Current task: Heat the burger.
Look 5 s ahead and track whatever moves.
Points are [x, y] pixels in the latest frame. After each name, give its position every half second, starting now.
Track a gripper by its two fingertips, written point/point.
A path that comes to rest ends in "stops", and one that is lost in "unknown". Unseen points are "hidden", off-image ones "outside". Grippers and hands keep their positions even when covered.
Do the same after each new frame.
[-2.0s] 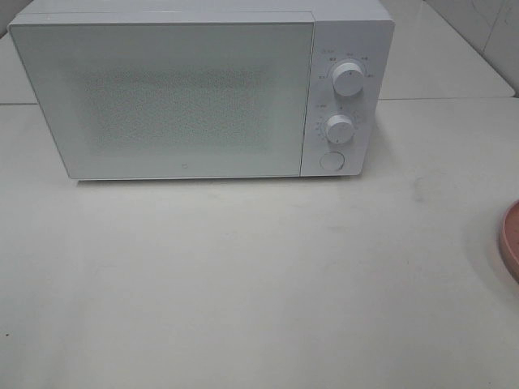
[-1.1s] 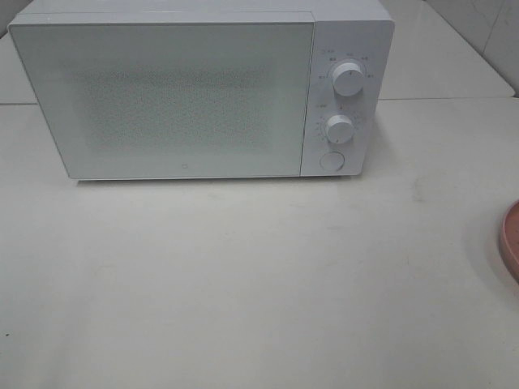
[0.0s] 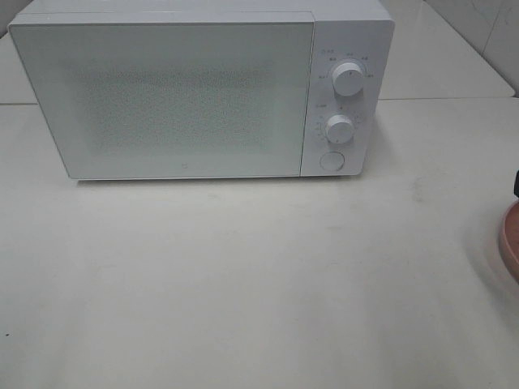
black robot gripper: outside [480, 138]/[478, 149] [454, 111]/[450, 122] [410, 122]/[406, 132] [368, 162]/[364, 171] [376, 169]/[372, 176] [397, 165]/[392, 171] [382, 169]/[380, 177] [375, 176]/[374, 184] [367, 183]/[367, 191] [346, 182]/[346, 190]

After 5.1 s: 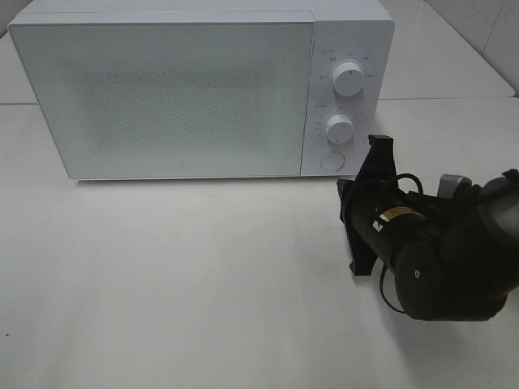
white microwave door: [174, 99] [174, 99] [174, 99] [174, 99] [174, 99] [164, 118] [131, 163] [89, 195] stops
black robot gripper: [342, 182]/[341, 190] [336, 164]/[335, 170] [333, 161]/[332, 168] [328, 157]/[328, 164] [327, 157]/[326, 163] [326, 155]/[326, 161] [327, 155]/[326, 161] [330, 154]/[329, 161] [338, 150]/[338, 157] [343, 163]/[342, 169] [341, 190]/[338, 197]

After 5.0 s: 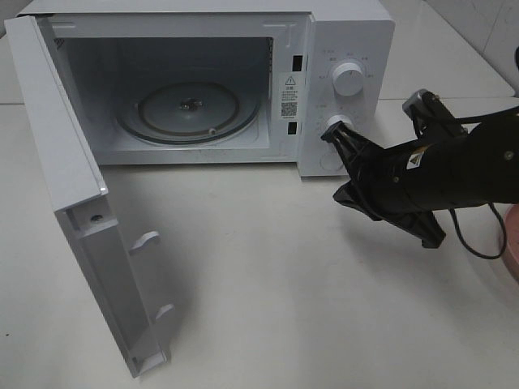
black robot gripper: [341, 190]/[338, 197] [386, 260]/[381, 263] [453, 264]/[447, 267] [494, 252]/[497, 248] [494, 254]/[517, 238] [481, 267]/[517, 243] [478, 270]/[517, 245] [476, 267]/[517, 243] [495, 267]/[516, 250] [508, 269]/[516, 259] [511, 267]/[517, 258]

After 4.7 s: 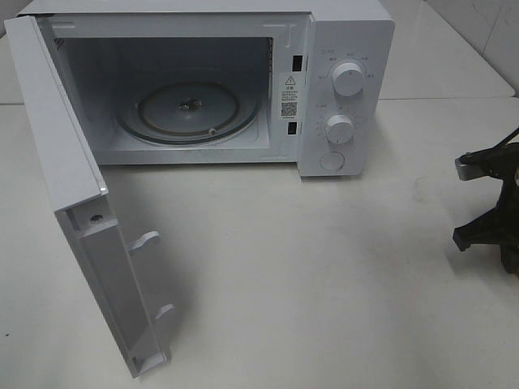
pink plate: hidden hidden hidden hidden hidden [514, 246] [496, 243] [466, 238] [416, 216] [344, 203] [312, 190]
burger: hidden hidden hidden hidden hidden hidden [483, 191] [463, 195] [406, 172] [319, 163] [285, 153]
black robot gripper: [510, 270]/[517, 260] [512, 266]/[517, 257] [514, 262]/[517, 253] [515, 258]/[517, 250] [508, 258]/[515, 249] [492, 268]/[496, 258] [472, 278]/[474, 267] [450, 283]/[451, 271] [406, 268]/[408, 255] [351, 250]/[352, 237] [328, 234]/[329, 221]

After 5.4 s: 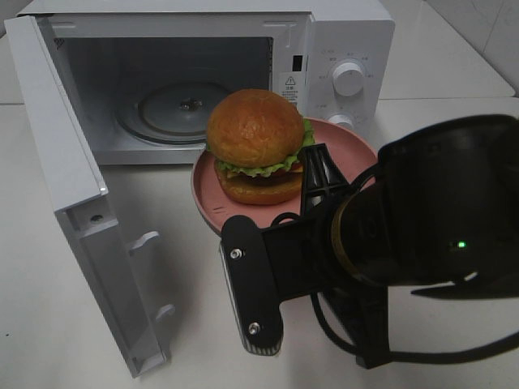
pink plate: [286, 181] [272, 177] [264, 186] [257, 184] [251, 174] [232, 160] [210, 144] [199, 132] [191, 120] [177, 108] [176, 105]
burger: [258, 146] [240, 144] [233, 156] [229, 153] [225, 144] [209, 130] [189, 115] [179, 104] [172, 95] [159, 85] [159, 80]
black robot gripper: [310, 221]/[311, 208] [303, 213]/[305, 200] [303, 216]/[304, 203] [299, 212]/[301, 199] [293, 202]/[295, 189] [272, 186]/[274, 174] [247, 169]/[249, 157] [233, 156]/[235, 145] [221, 143]/[223, 133] [205, 131]/[207, 121] [203, 128]/[204, 116]

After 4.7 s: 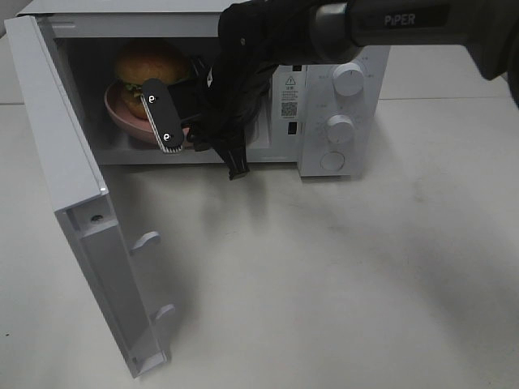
pink plate: [170, 104] [180, 105] [190, 107] stops
burger: [154, 80] [163, 81] [171, 81] stops
black robot gripper: [199, 126]/[200, 116] [205, 130]/[207, 117] [212, 134]/[213, 118] [219, 150]/[221, 113] [231, 166]/[233, 115] [249, 174]/[252, 122] [286, 200]/[290, 146] [348, 215]/[381, 212] outside outside outside

